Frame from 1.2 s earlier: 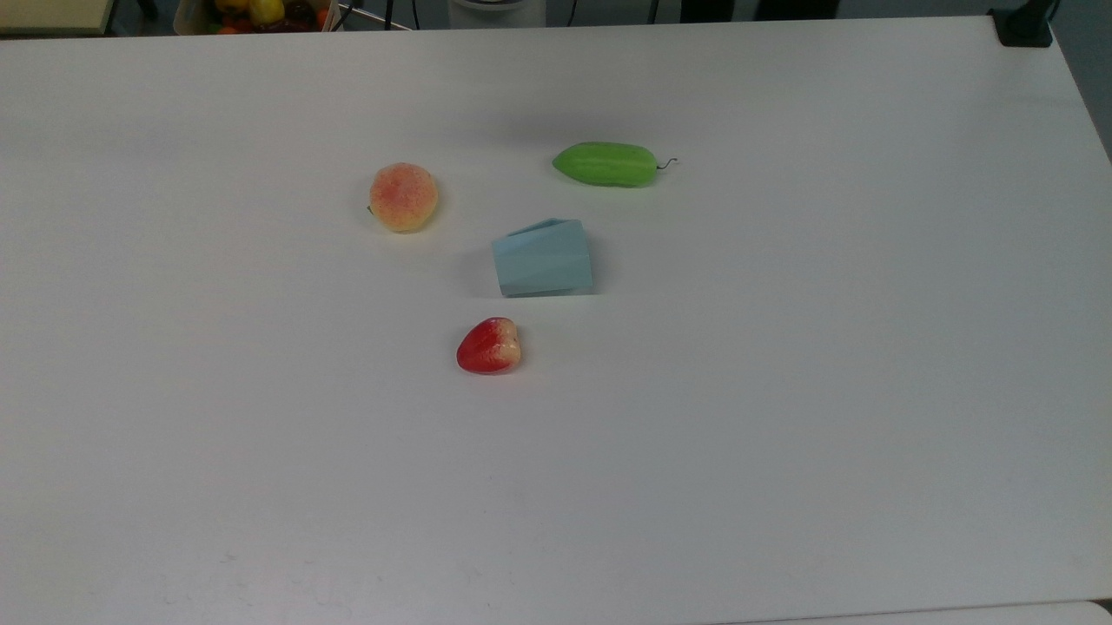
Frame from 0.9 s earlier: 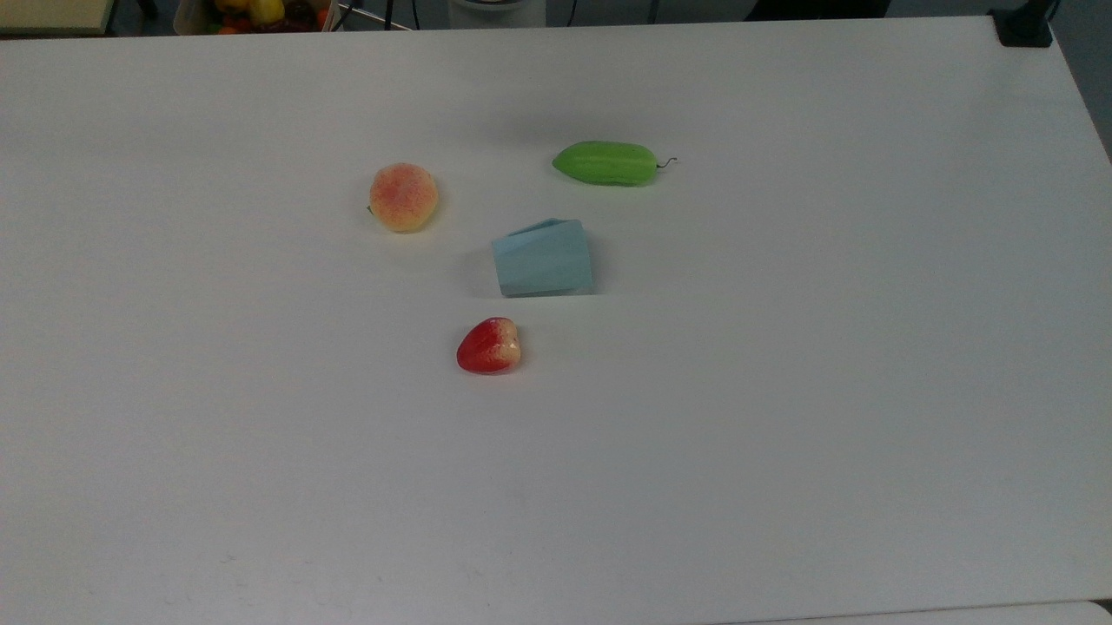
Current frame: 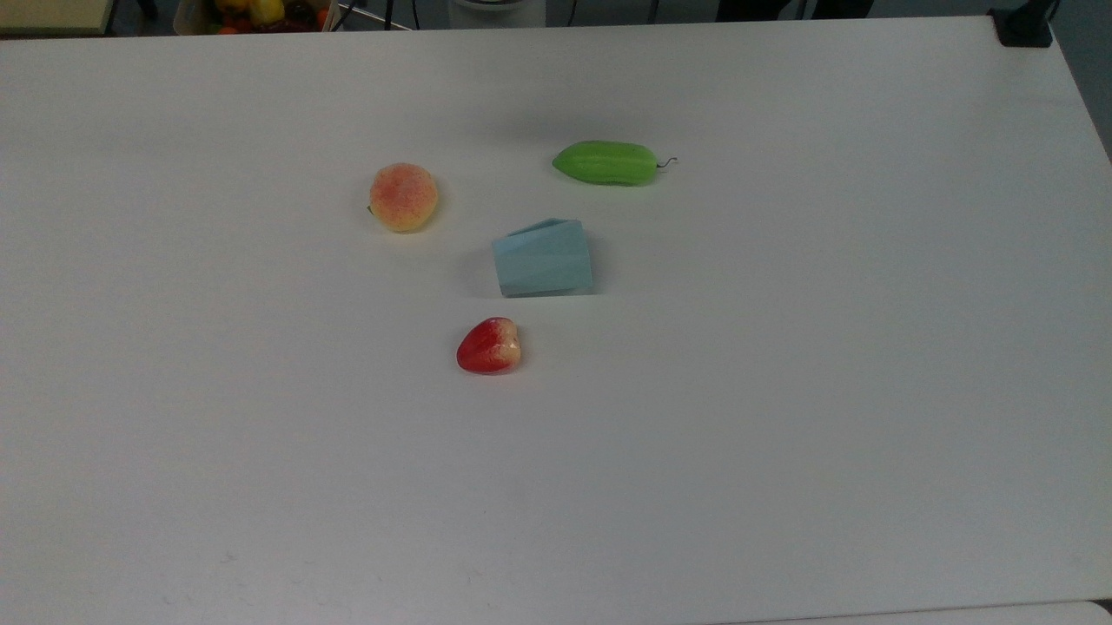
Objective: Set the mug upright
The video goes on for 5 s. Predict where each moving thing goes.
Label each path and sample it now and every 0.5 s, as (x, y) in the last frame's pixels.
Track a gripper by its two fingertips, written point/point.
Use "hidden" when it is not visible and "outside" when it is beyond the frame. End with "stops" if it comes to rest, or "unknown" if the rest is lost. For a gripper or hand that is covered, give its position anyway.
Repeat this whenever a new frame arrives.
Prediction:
light blue hexagonal mug: (544, 259) (544, 259) (544, 259) (544, 259) (544, 259) (544, 259) (544, 259) (539, 260) (536, 259) (571, 240) (619, 207)
gripper: (363, 9)/outside outside outside (555, 33)/(649, 45) (601, 142)/(679, 168) (589, 190)/(649, 224) (547, 216)/(601, 248) (511, 223)/(563, 256) (512, 241)/(533, 254) (547, 226)/(555, 230) (584, 198)/(593, 199)

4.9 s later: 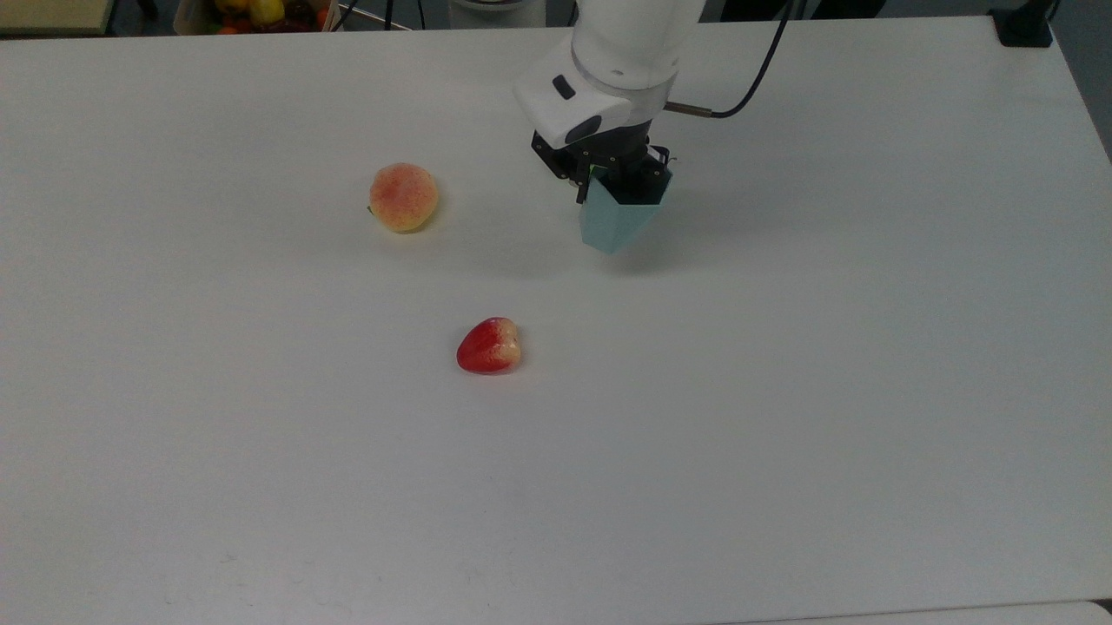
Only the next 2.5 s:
light blue hexagonal mug: (620, 203) (612, 236) (608, 273) stops
gripper: (584, 198)/(593, 200) (577, 249)/(585, 249) (575, 277)/(583, 278) (558, 274)/(605, 275) (536, 223)/(624, 223) (436, 31)/(532, 39)

